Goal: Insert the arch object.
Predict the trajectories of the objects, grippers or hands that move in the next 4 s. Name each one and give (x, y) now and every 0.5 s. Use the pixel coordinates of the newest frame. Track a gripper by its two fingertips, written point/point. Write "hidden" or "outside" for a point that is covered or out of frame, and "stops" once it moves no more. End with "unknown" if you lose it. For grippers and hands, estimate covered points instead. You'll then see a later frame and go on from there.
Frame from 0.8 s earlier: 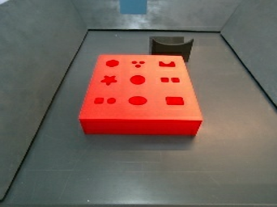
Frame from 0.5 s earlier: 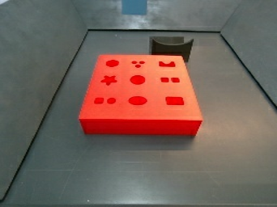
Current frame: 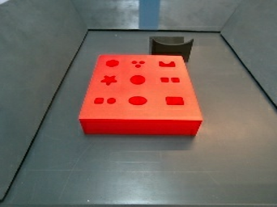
blue arch peg: (149, 14) (161, 23) (171, 32) (173, 38) (174, 43) (170, 44) (169, 46) (170, 51) (170, 55)
gripper: outside (170, 12)/(152, 12) (181, 27)/(164, 27) (181, 32)/(165, 33) (184, 37)/(168, 37) (177, 38)/(161, 37) (179, 42)/(163, 42) (177, 53)/(162, 53) (176, 59)/(162, 58)

